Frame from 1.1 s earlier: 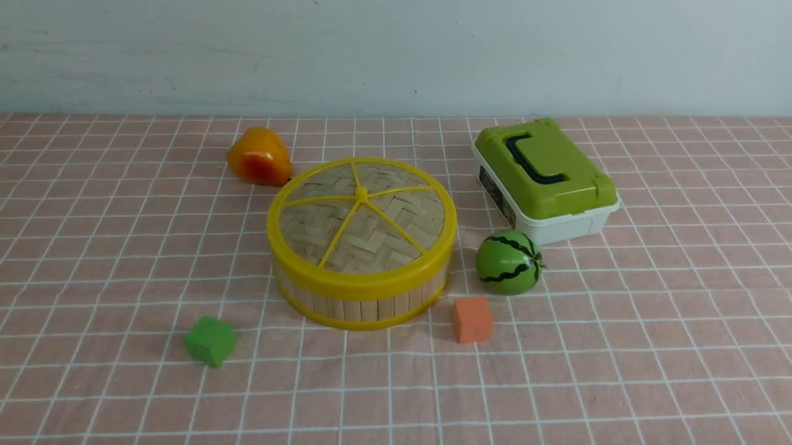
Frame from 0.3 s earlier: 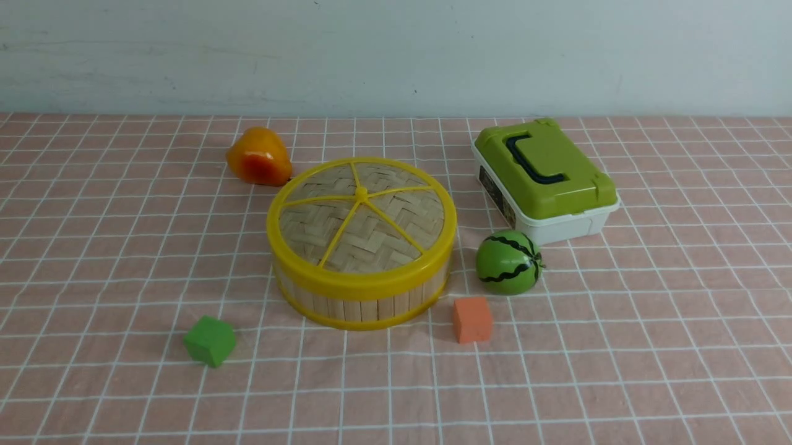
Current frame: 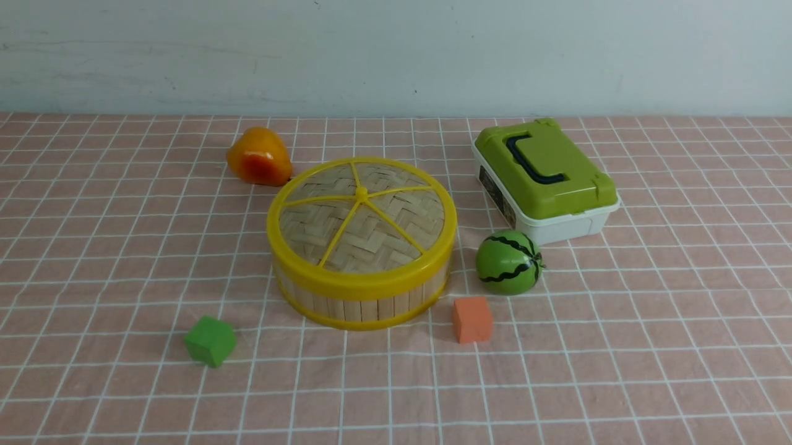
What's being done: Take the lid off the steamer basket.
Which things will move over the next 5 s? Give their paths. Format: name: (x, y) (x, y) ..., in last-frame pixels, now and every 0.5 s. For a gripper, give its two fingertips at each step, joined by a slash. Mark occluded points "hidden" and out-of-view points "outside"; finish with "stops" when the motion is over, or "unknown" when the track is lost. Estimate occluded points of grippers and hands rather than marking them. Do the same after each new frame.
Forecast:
yellow-rimmed woven steamer lid: (363, 224) (363, 224) (363, 224) (363, 224) (363, 224) (363, 224) (363, 224) (363, 224) (361, 197) (281, 155) (193, 215)
robot's left gripper: outside outside outside outside (151, 162)/(151, 162) (295, 187)/(295, 187) (367, 166)/(372, 167) (359, 186)/(387, 193) (365, 185)/(375, 187) (183, 34)/(196, 36) (152, 179)/(163, 179)

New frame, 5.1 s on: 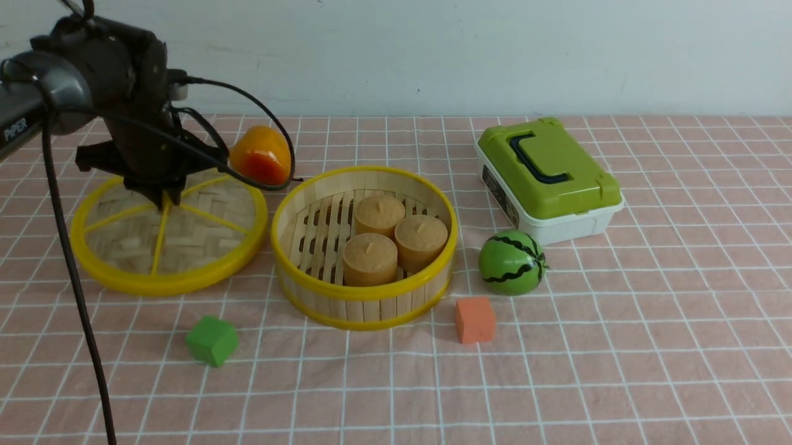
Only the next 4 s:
yellow-rimmed woven steamer lid: (170, 231) (179, 245) stops
robot's left gripper: (164, 195)/(175, 195) (156, 193)/(185, 191) outside outside outside outside outside outside outside

